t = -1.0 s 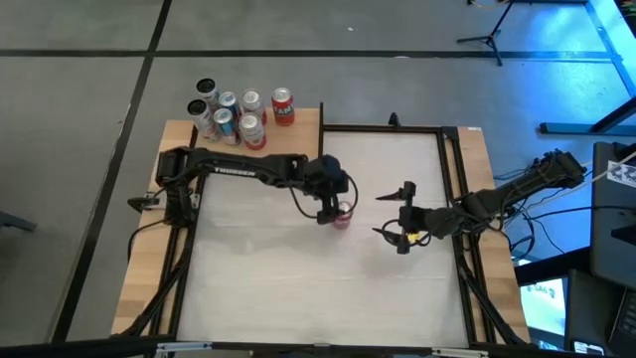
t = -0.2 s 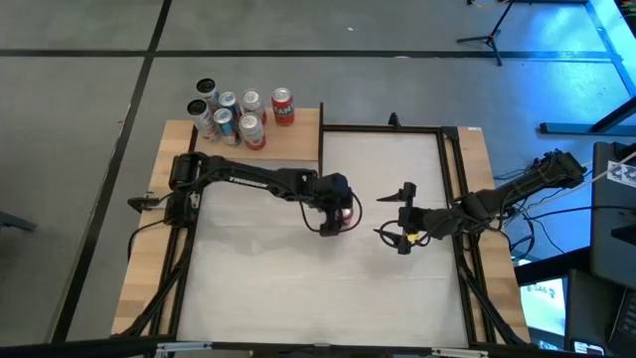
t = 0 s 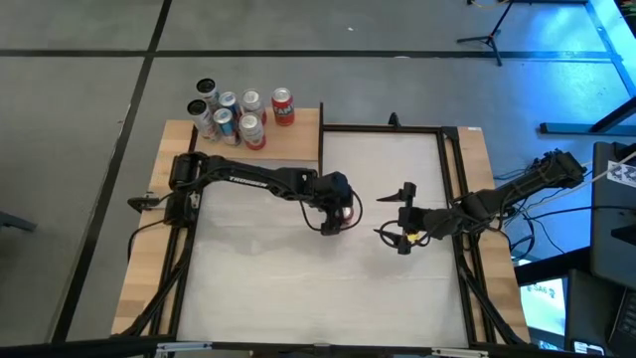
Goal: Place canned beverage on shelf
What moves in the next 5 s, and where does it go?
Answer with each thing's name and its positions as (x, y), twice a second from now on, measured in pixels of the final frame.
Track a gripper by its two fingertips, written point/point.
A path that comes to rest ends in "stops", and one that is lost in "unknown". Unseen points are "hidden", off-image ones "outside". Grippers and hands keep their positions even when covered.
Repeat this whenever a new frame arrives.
red soda can: (343, 215) (323, 200) (299, 165) (287, 135) (281, 126) stops
robot's left gripper: (347, 203)/(346, 222) (337, 195)/(339, 213) (297, 151)/(305, 169) (285, 121)/(296, 136) (284, 118)/(295, 132) (279, 116)/(291, 131) (277, 112)/(291, 131) (286, 100)/(300, 120) (304, 177)/(309, 203) (290, 202)/(293, 219) (290, 223)/(289, 233)
robot's right gripper: (374, 228)/(377, 200) (375, 229)/(378, 201) (374, 229)/(378, 201) (374, 228)/(378, 200) (373, 226)/(377, 199) (373, 226)/(377, 199) (373, 226)/(377, 199) (373, 226)/(377, 199) (372, 232)/(376, 205) (362, 238)/(364, 209) (359, 237)/(362, 209)

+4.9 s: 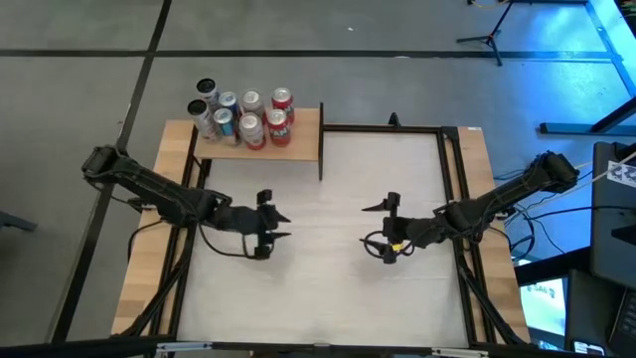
robot's left gripper: (292, 222)/(292, 233) (280, 226)/(279, 235) (268, 217)/(267, 226) (260, 203)/(260, 212) (260, 206)/(260, 215) (255, 200)/(255, 209) stops
robot's right gripper: (360, 238)/(363, 210) (358, 229)/(360, 210) (363, 223)/(363, 218) (389, 212)/(389, 211) (400, 212)/(400, 212) stops

